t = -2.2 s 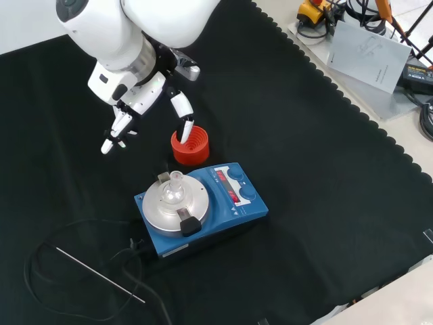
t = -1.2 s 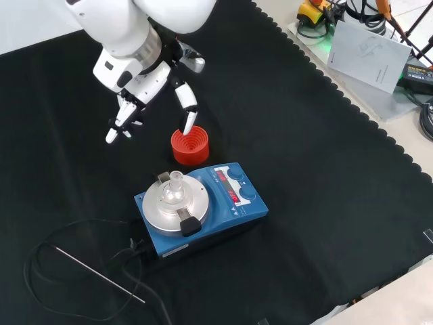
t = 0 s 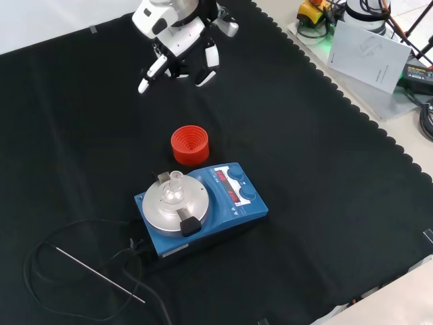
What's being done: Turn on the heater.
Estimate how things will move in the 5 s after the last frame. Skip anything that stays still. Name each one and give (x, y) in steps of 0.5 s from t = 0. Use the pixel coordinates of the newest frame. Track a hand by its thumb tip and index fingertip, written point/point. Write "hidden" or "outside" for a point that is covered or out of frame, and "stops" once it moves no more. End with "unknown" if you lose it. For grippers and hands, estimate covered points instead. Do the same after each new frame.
white and black robot hand: (198, 85)/(142, 91) (206, 79)/(153, 85) (209, 71)/(160, 83) (214, 67)/(169, 81) (222, 61)/(178, 79) (223, 65)/(182, 79) (230, 70)/(193, 87) (242, 73)/(208, 95) (250, 76)/(218, 99) (250, 74)/(217, 95) (254, 72)/(221, 91)

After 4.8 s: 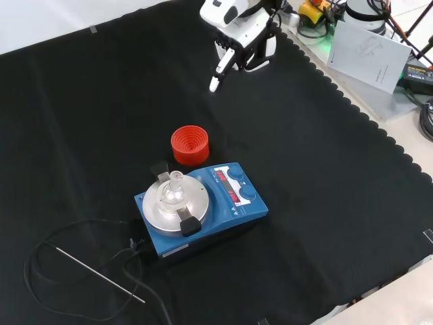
white and black robot hand: (246, 70)/(213, 90) (266, 73)/(233, 91) (268, 79)/(235, 97) (265, 85)/(231, 102) (264, 94)/(229, 112) (267, 102)/(232, 121) (274, 107)/(241, 130) (284, 112)/(254, 137) (290, 115)/(262, 142) (292, 121)/(265, 148) (287, 125)/(260, 154)

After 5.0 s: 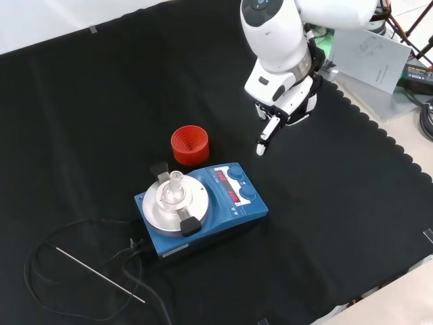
white and black robot hand: (287, 125)/(260, 154) (281, 127)/(255, 156) (271, 135)/(245, 165) (276, 137)/(250, 167) (283, 139)/(259, 170) (287, 141)/(263, 173) (288, 143)/(264, 174) (286, 143)/(262, 174) (281, 145)/(257, 176) (278, 150)/(252, 181) (279, 151)/(252, 183)

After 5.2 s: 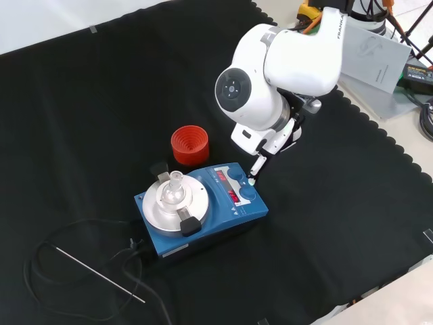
white and black robot hand: (279, 152)/(252, 184) (278, 151)/(250, 185) (280, 152)/(253, 187) (284, 153)/(257, 188) (286, 154)/(259, 189) (286, 154)/(259, 190) stops

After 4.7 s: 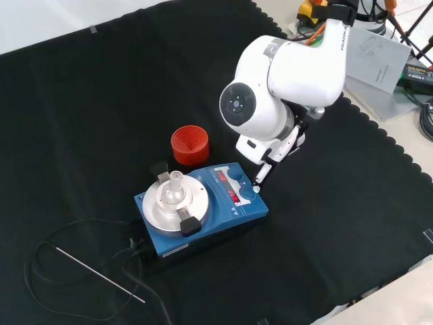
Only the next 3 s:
white and black robot hand: (283, 157)/(256, 192) (283, 157)/(256, 192) (281, 157)/(254, 191) (276, 154)/(247, 189) (275, 160)/(247, 194) (271, 158)/(242, 191) (265, 145)/(235, 177)

